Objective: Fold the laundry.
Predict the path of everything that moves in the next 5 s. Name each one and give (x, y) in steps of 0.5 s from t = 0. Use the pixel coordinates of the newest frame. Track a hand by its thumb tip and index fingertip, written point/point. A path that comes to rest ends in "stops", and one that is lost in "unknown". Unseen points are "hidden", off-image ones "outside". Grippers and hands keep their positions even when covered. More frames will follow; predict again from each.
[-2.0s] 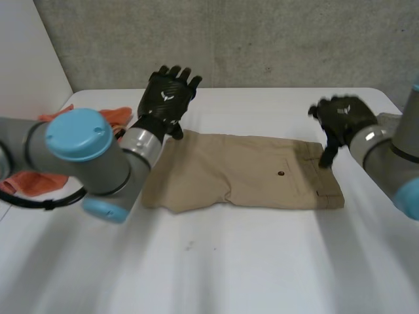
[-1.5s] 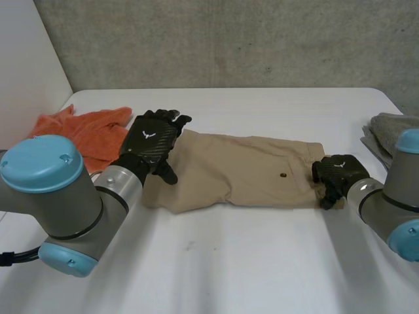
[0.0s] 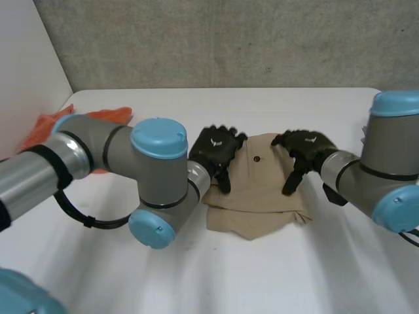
khaki shorts: (257, 187) (255, 189) (255, 189) (254, 183) (279, 150) (361, 87) (401, 135) (401, 140) stops
left robot hand: (226, 192)/(245, 137) (212, 179)/(240, 121) (212, 167)/(254, 94) (212, 169)/(253, 96) (211, 169)/(252, 96) (207, 165)/(248, 91) (206, 162)/(245, 86) (206, 160)/(245, 82) (205, 156)/(244, 77) (73, 132)/(88, 78) (64, 152)/(76, 124)
right robot hand: (286, 193)/(272, 144) (297, 196)/(277, 143) (280, 227)/(256, 168) (277, 211)/(260, 172) (303, 158)/(288, 132) (371, 67)/(365, 48) outside outside (389, 71)/(389, 1) (288, 190)/(268, 128) (291, 209)/(270, 147)

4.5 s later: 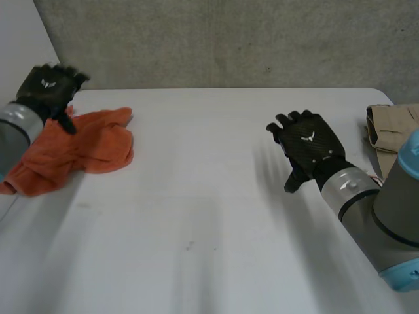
orange towel: (71, 148) (73, 148) (73, 148) (76, 149) (96, 156) (188, 192) (206, 200) (206, 200) (208, 200) (206, 196) (208, 184)
left robot hand: (73, 132)/(88, 78) (64, 152)/(76, 124) (88, 156)/(101, 114) (110, 141)/(121, 114) (133, 133)/(142, 112) (164, 150)/(173, 97) (139, 219)/(168, 170) (143, 227)/(163, 194) (143, 223)/(160, 202) (149, 213)/(165, 189) (154, 229)/(178, 184)
right robot hand: (288, 190)/(268, 128) (291, 209)/(270, 147) (290, 209)/(269, 148) (298, 203)/(279, 142) (306, 197)/(288, 137) (314, 193)/(292, 134) (291, 256)/(259, 195) (282, 271)/(249, 208) (280, 282)/(247, 217) (281, 262)/(258, 218) (288, 212)/(274, 187)

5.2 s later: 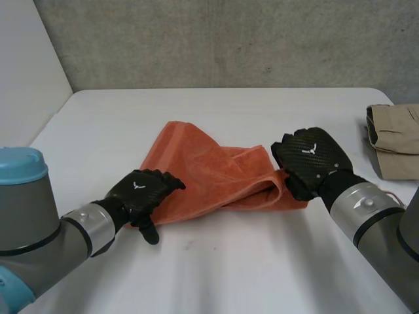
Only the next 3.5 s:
orange towel: (211, 178) (216, 175) (252, 164) (230, 196) (230, 197) (230, 184) (226, 125) (193, 34)
left robot hand: (155, 242)/(184, 187) (168, 204)/(174, 192) (179, 135)/(183, 125) (151, 167)/(153, 158) (150, 171)/(151, 162) (139, 156)/(141, 147) (98, 93)/(98, 83) outside
right robot hand: (293, 188)/(280, 166) (298, 177)/(288, 160) (326, 88)/(310, 68) (304, 175)/(297, 121) (338, 230)/(327, 181) (346, 170)/(340, 150) (399, 71)/(386, 48) outside

